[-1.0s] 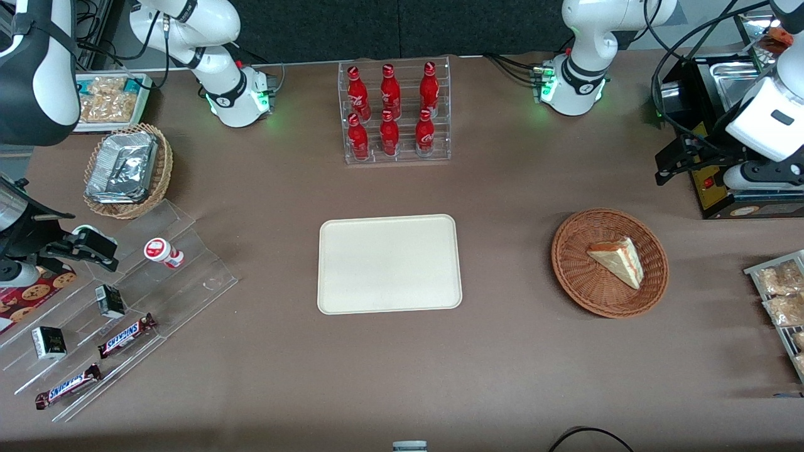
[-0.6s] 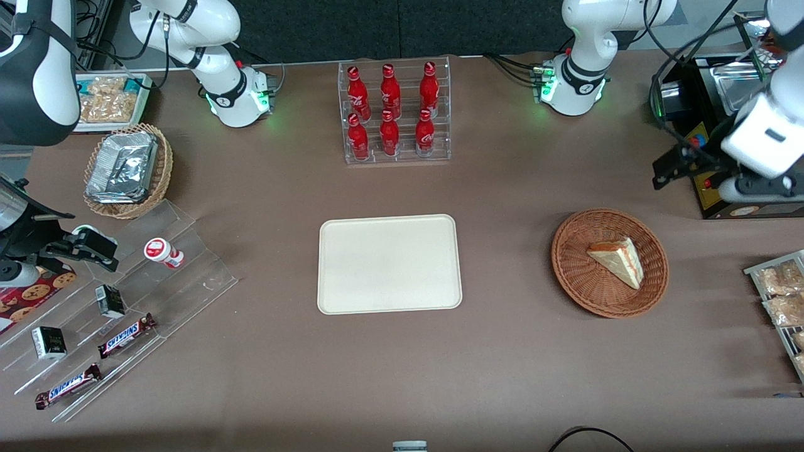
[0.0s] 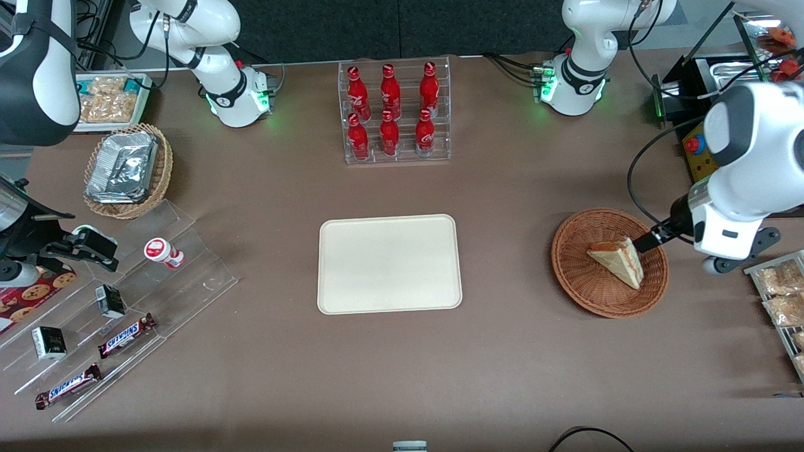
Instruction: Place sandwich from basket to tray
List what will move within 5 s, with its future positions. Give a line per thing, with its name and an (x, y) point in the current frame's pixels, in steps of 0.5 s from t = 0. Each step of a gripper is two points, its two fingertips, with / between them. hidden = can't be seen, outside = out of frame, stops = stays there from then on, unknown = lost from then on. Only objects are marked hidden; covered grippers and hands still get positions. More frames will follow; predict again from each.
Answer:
triangular sandwich: (618, 261) (618, 261) (618, 261) (615, 265) (605, 276) (574, 287) (479, 289) (411, 276) (395, 272) stops
gripper: (638, 246)/(672, 225) (627, 255)/(653, 232) (615, 261)/(637, 238) (608, 267)/(625, 247) (614, 268)/(621, 260) (566, 280)/(573, 275) (471, 274)/(479, 271) (406, 261)/(412, 261) (394, 259)/(400, 259) (390, 262)/(396, 263) (379, 265)/(402, 266)

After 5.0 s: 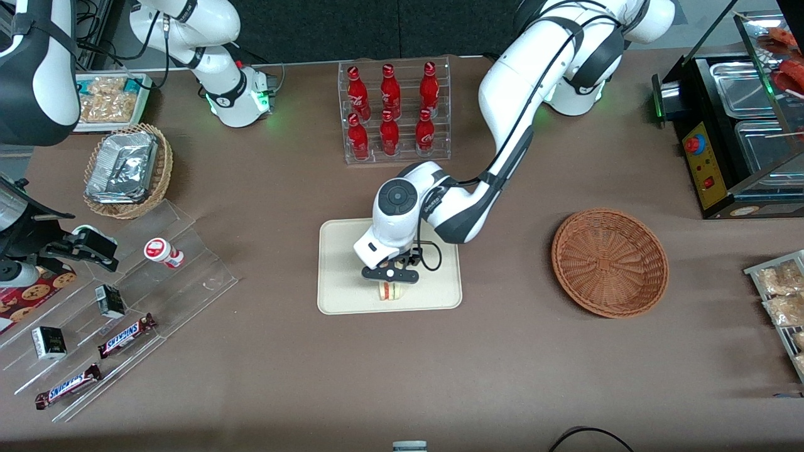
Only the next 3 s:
gripper: (379, 265)/(403, 267) (402, 266)/(442, 267) (498, 244)/(540, 247) (595, 217)/(640, 221) (628, 196)/(676, 198) (647, 194)/(696, 194) (661, 180)/(711, 180)

